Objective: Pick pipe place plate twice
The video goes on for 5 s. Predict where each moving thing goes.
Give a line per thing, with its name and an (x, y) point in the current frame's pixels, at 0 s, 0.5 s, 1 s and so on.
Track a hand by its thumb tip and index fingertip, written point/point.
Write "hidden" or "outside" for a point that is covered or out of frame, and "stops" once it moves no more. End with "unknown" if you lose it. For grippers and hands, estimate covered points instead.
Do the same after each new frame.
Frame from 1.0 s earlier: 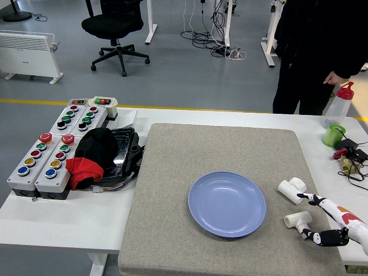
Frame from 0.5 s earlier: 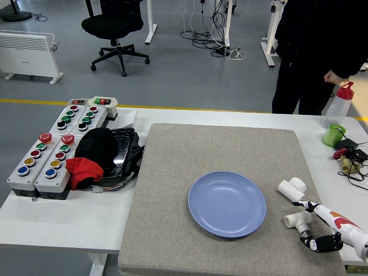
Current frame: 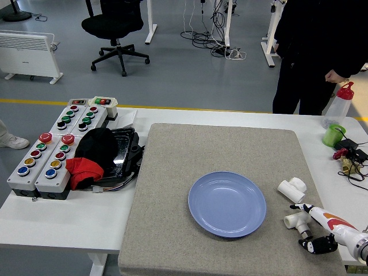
white pipe valve with metal nut: (298, 223) (299, 223) (298, 219) (281, 204) (241, 195) (211, 202) (207, 209) stops
white and black robot hand: (299, 241)/(290, 206) (301, 237)/(292, 210) (298, 228)/(288, 206) (280, 213)/(269, 191) (242, 203)/(228, 183) (213, 210)/(198, 192) (210, 214)/(195, 188) (226, 198)/(216, 161) (273, 188)/(270, 155) (284, 197)/(282, 167) (287, 199)/(283, 176)
human hand on the left: (275, 49)/(277, 52) (273, 51)/(276, 55) outside outside outside outside outside outside outside (245, 36)/(241, 39) (268, 23)/(270, 27)
human hand on the right: (325, 78)/(328, 81) (327, 79)/(330, 82) (323, 81)/(326, 83) (312, 80)/(314, 84) (305, 80)/(308, 83) (320, 83)/(323, 86) outside outside outside outside outside

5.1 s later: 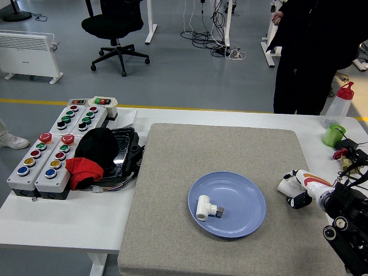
white pipe tee fitting: (292, 189) (270, 174) (241, 186) (237, 194) stops
white and black robot hand: (287, 199)/(283, 178) (266, 185)/(260, 162) (239, 198)/(230, 175) (236, 206)/(224, 183) (244, 186)/(238, 156) (254, 154)/(261, 121) (346, 145)/(355, 119) (363, 163)/(367, 141) (361, 169)/(367, 146) (359, 169)/(367, 145) (354, 167)/(367, 148)
human hand on the left: (273, 21)/(276, 24) (260, 8)/(261, 13) (270, 10)/(265, 13) (274, 8)/(269, 11) (269, 10)/(263, 13) (277, 5)/(271, 8) (262, 44)/(265, 47) outside (271, 53)/(269, 53) outside outside
human hand on the right: outside outside (317, 28)/(321, 33) (312, 16)/(313, 21) (292, 3)/(290, 8) (301, 5)/(300, 9) (313, 81)/(314, 85) (319, 77)/(322, 81) (313, 81)/(315, 84) (312, 82)/(314, 86) (285, 79)/(286, 82)

